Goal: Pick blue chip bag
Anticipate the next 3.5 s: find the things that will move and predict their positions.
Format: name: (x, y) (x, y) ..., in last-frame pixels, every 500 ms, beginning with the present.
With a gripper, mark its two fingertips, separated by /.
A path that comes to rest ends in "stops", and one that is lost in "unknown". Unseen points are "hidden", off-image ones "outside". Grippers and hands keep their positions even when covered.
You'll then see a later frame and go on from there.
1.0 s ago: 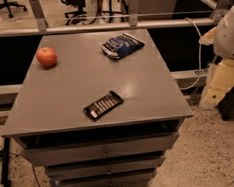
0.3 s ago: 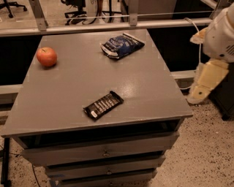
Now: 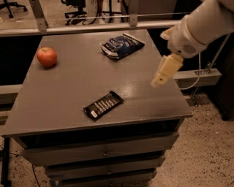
robot gripper: (155, 85)/(162, 36) (134, 72)/(146, 28) (131, 70)/(145, 28) (116, 66)/(135, 32) (106, 59)/(126, 35) (105, 60)/(124, 36) (109, 55)/(124, 38) (112, 51)/(123, 39)

